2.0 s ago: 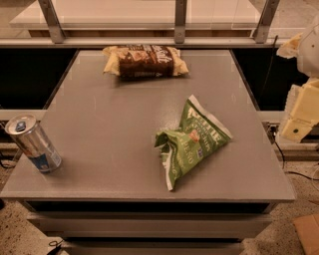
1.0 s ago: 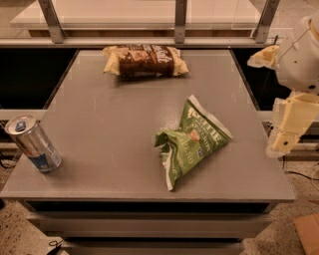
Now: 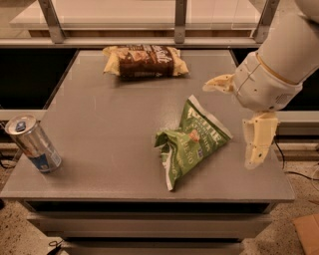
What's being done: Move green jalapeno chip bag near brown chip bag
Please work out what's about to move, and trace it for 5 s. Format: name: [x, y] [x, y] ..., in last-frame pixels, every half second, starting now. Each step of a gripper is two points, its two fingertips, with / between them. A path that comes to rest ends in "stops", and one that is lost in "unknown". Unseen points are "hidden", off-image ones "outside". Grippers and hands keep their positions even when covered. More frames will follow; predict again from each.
green jalapeno chip bag: [189, 142] [189, 142] [189, 142] [189, 142] [189, 142] [187, 140] [180, 134] [182, 127] [186, 117] [183, 98] [177, 86]
robot gripper: [203, 88]/[250, 167] [193, 87]/[242, 163] [176, 88]/[232, 159] [169, 95]/[227, 161] [164, 103]/[217, 162] [163, 113]/[204, 158] [169, 127]/[189, 147] [175, 119]/[192, 136] [183, 109]/[197, 124] [181, 90]/[195, 106] [175, 77]/[189, 93]

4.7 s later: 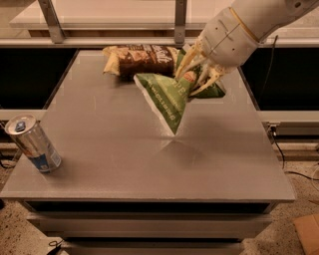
green jalapeno chip bag: [178, 88] [176, 85] [176, 76] [175, 66] [171, 61] [167, 57] [162, 53] [165, 53] [169, 53] stops
robot gripper: [176, 79]/[190, 95] [174, 76]/[188, 92] [174, 68]/[187, 84] [174, 59]/[186, 74] [171, 54]/[184, 69] [167, 49]/[179, 64] [162, 45]/[172, 59] [165, 46]/[175, 60] [169, 46]/[179, 60] [171, 45]/[181, 60] [172, 44]/[181, 59]

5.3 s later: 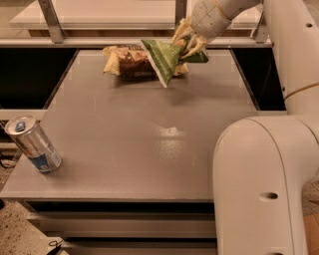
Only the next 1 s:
green jalapeno chip bag: [171, 52] [178, 72] [182, 77]
robot gripper: [173, 43]/[181, 58] [165, 31]/[189, 66] [161, 12]/[201, 74]

